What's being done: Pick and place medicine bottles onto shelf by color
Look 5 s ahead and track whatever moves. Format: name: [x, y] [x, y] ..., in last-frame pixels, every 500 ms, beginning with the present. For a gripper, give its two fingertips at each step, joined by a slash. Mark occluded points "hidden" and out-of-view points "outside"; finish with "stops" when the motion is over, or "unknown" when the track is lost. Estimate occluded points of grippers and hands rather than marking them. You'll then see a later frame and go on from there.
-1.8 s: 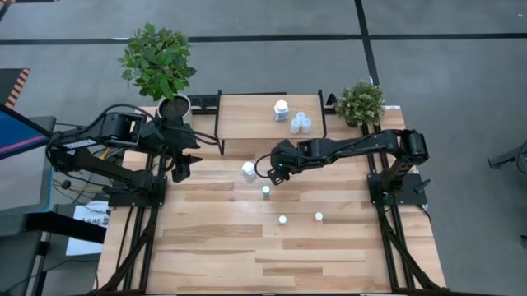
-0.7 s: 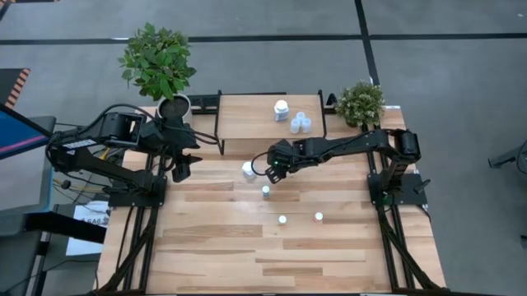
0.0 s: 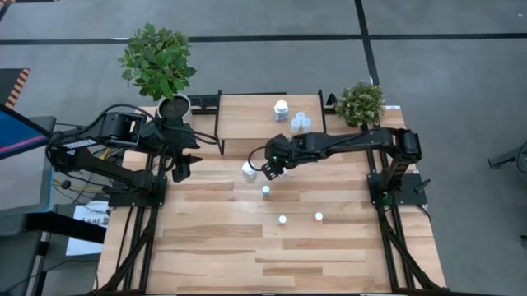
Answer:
robot's right gripper: [271, 166]/[281, 159] [267, 169]/[275, 161] [267, 170]/[274, 162] [272, 168]/[284, 158] [274, 169]/[288, 159] [274, 170]/[287, 161] [272, 174]/[285, 165] [272, 174]/[284, 165] [274, 175]/[282, 166] [269, 176]/[277, 167] [271, 176]/[276, 170]

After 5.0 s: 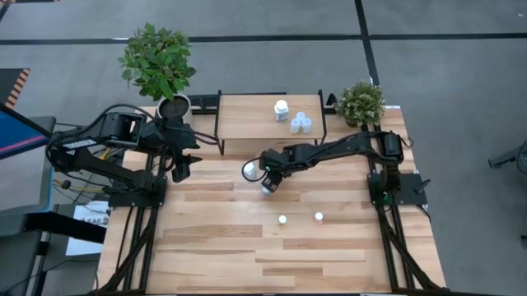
large white bottle with blue label: hidden [253, 163] [260, 119] [260, 110] stops
robot's right gripper: [271, 176]/[276, 170] [259, 163]/[263, 155] [261, 125]/[265, 118] [261, 116]/[264, 109] [263, 120]/[265, 112] [263, 118]/[266, 106] [273, 110]/[277, 97] [303, 100]/[308, 90] [301, 103]/[302, 100] [294, 107]/[295, 105] [285, 111]/[286, 108]

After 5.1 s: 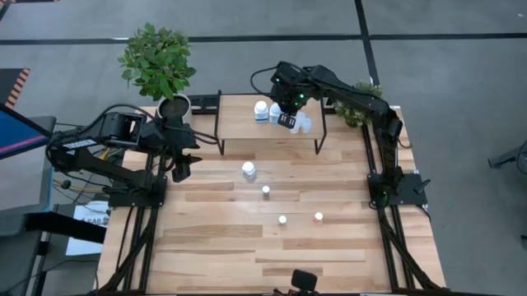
robot's right gripper: [283, 111]/[284, 108] [283, 111]/[284, 108] [270, 133]/[270, 129] [264, 172]/[263, 158] [248, 186]/[252, 171] [243, 170]/[253, 157] [241, 171]/[252, 159] [241, 175]/[252, 163] stops

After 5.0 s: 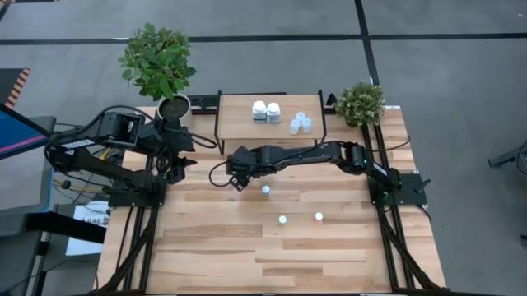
robot's left gripper: [195, 152]/[196, 162] [195, 152]/[196, 162] [195, 152]/[196, 162] [195, 153]/[196, 163] [193, 154]/[195, 164] [193, 155]/[197, 164] [206, 161]/[210, 170] [218, 170]/[224, 183] [232, 176]/[239, 192] [241, 179]/[248, 194] [240, 181]/[248, 195]
robot's right gripper: [240, 174]/[252, 163] [241, 172]/[253, 161] [240, 175]/[252, 164] [241, 181]/[253, 170] [247, 189]/[254, 174] [283, 181]/[285, 162] [336, 184]/[343, 168] [350, 195]/[357, 180] [353, 197]/[357, 180] stops

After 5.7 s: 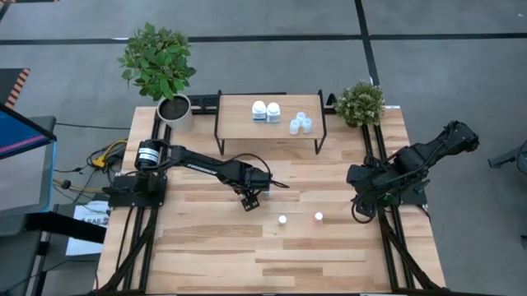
large white bottle with blue label: hidden hidden [264, 141] [265, 135] [265, 128] [266, 121] stops
robot's left gripper: [244, 184]/[250, 198] [248, 186]/[251, 194] [258, 158]/[263, 167] [265, 129]/[273, 136] [261, 123]/[269, 128] [264, 119]/[273, 124] [264, 117]/[274, 124] [262, 114]/[275, 123] [255, 110]/[270, 122] [256, 131]/[264, 138] [262, 124]/[266, 128]

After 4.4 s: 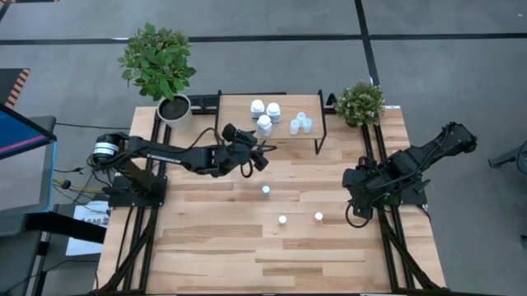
robot's left gripper: [256, 131]/[265, 140] [262, 125]/[266, 129] [266, 133]/[270, 137] [259, 171]/[264, 179] [255, 188]/[260, 200] [250, 185]/[255, 196] [242, 182]/[246, 194] [235, 174]/[239, 187] [234, 175]/[238, 188] [234, 172]/[238, 184] [233, 167]/[239, 178]
robot's right gripper: [349, 203]/[352, 184] [349, 203]/[352, 184] [349, 203]/[352, 184] [344, 211]/[345, 193] [344, 212]/[345, 194] [342, 226]/[340, 207] [328, 238]/[338, 224] [336, 230]/[351, 225] [324, 217]/[336, 207] [339, 223]/[347, 212] [352, 217]/[359, 203]

